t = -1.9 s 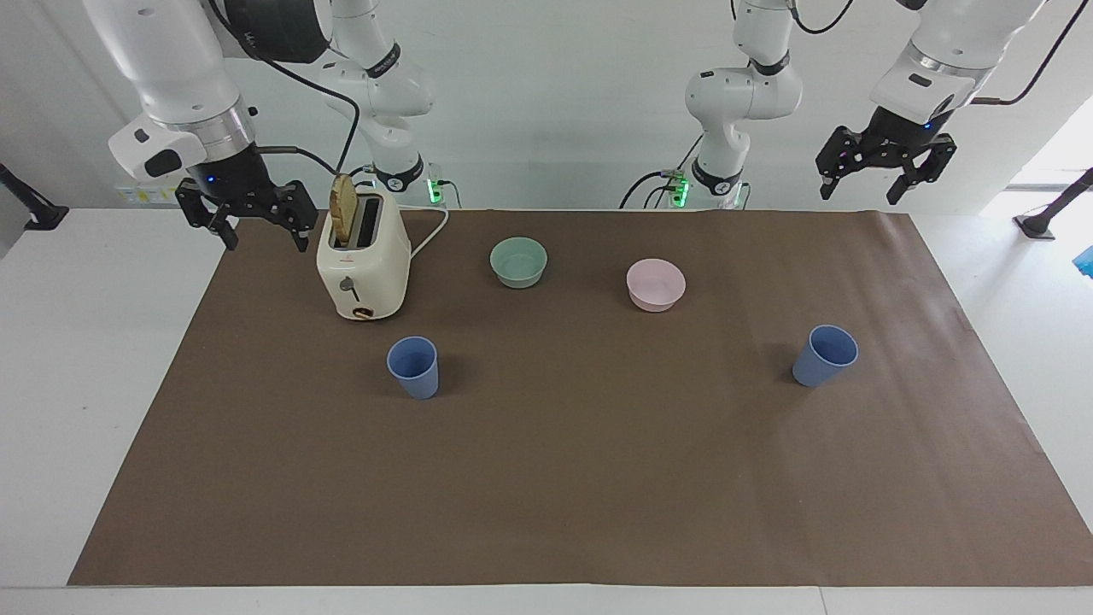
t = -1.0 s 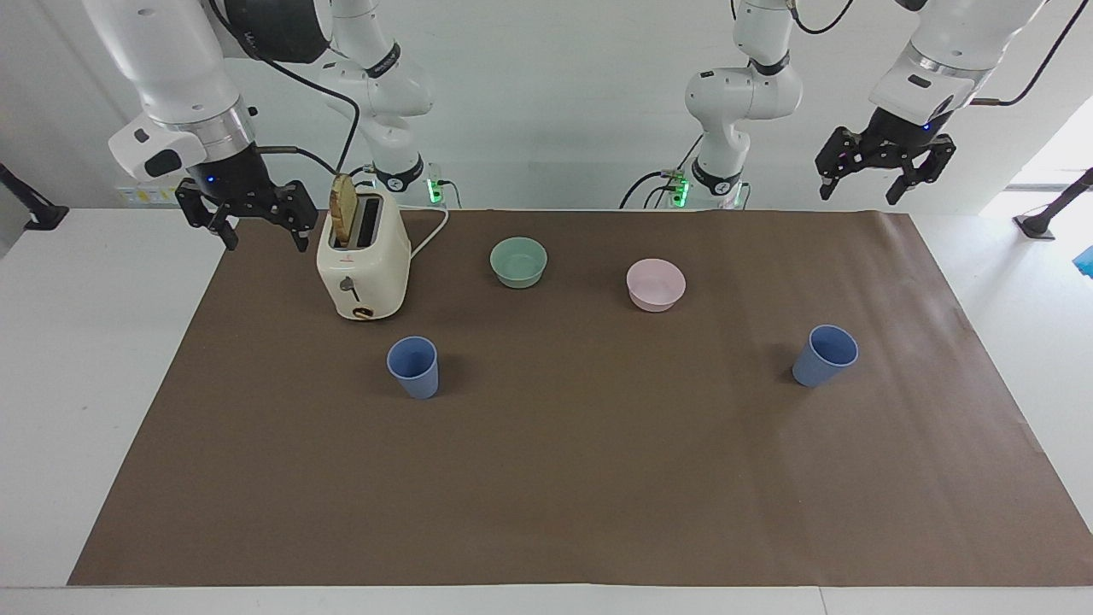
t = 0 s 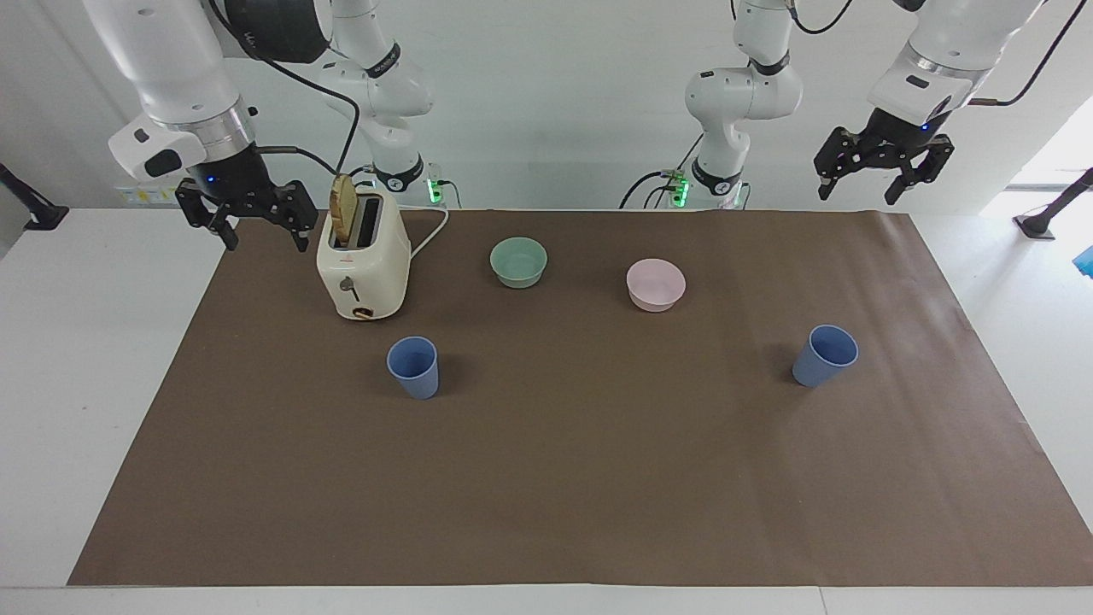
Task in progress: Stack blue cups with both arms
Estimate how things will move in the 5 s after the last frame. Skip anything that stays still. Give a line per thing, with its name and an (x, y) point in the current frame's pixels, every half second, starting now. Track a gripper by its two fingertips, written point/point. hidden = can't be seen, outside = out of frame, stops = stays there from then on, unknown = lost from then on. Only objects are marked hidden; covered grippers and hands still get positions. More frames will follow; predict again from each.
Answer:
blue cup: (825, 355) (825, 355) (825, 355) (825, 355) (825, 355) (817, 344) (747, 331) (644, 348) (616, 355) (600, 355) (603, 355)
robot's left gripper: (842, 228)/(901, 229) (850, 290)/(902, 287) (840, 330)/(885, 322) (835, 345)/(874, 337) (843, 345)/(845, 345) (854, 331)/(856, 331) (775, 320)/(777, 320) (657, 335)/(659, 335) (623, 347)/(626, 346) stops

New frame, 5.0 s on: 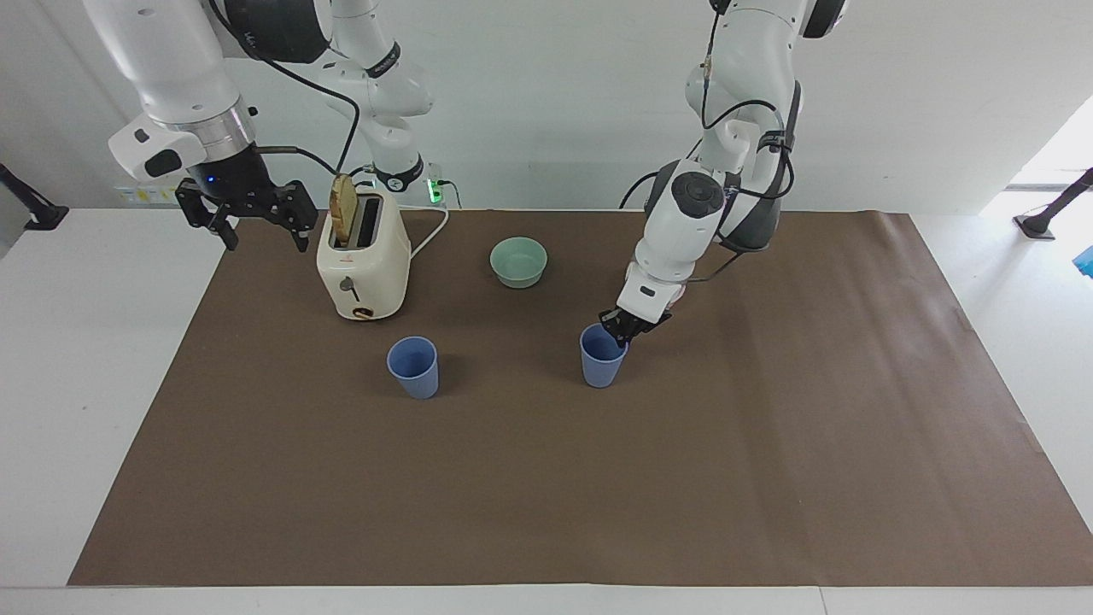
blue cup: (413, 366) (413, 366) (413, 366) (413, 366) (413, 366) (413, 366) (413, 366) (415, 358) (476, 330) (533, 311) (571, 306)
robot's left gripper: (620, 346)/(622, 345) (620, 352)/(645, 347) (709, 320)/(759, 316) (774, 298)/(826, 300) (803, 269)/(859, 273) (829, 217)/(890, 221) (834, 189)/(898, 193) (830, 186)/(894, 191) (839, 190)/(904, 193) stops
robot's right gripper: (236, 246)/(301, 248) (236, 246)/(301, 248) (252, 263)/(316, 262) (309, 315)/(366, 311) (349, 351)/(401, 345) (365, 365)/(414, 360) (384, 373)/(410, 371) (401, 367)/(403, 366) (453, 329)/(455, 329) (506, 314)/(508, 314) (543, 309)/(545, 309)

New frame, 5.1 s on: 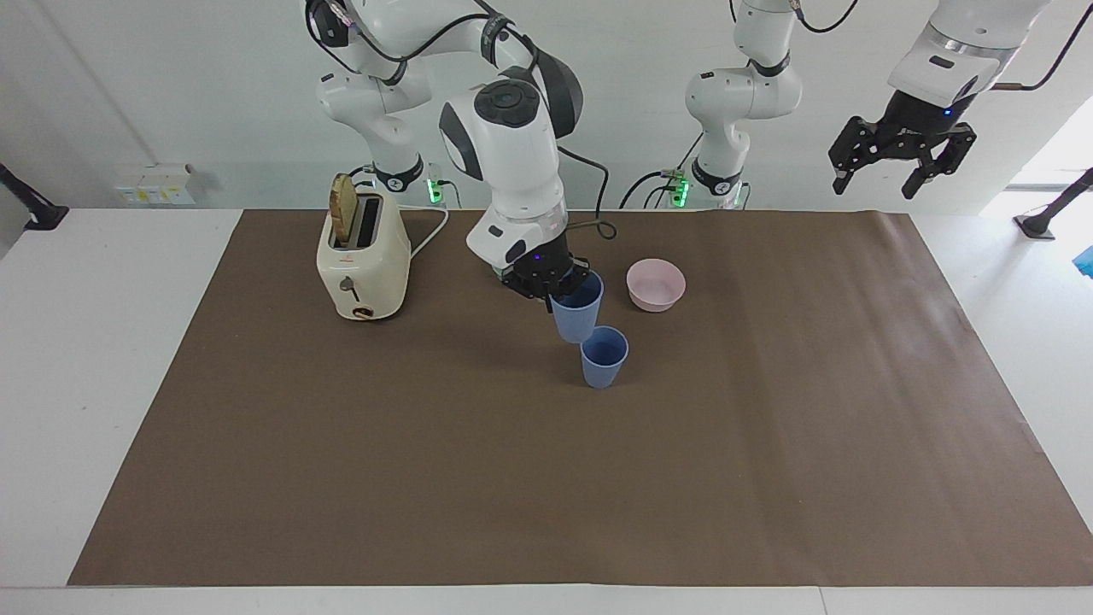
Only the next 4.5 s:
blue cup: (576, 306) (601, 318) (604, 328) (605, 331) (602, 337) (604, 346) stops
robot's right gripper: (549, 309)/(551, 309) (578, 321)/(580, 321) (583, 333)/(585, 333) (581, 337)/(583, 337) (579, 343)/(581, 343) (566, 344)/(595, 341) (528, 351)/(578, 348) (408, 333)/(465, 330) (340, 306)/(400, 308) (268, 272)/(330, 275)

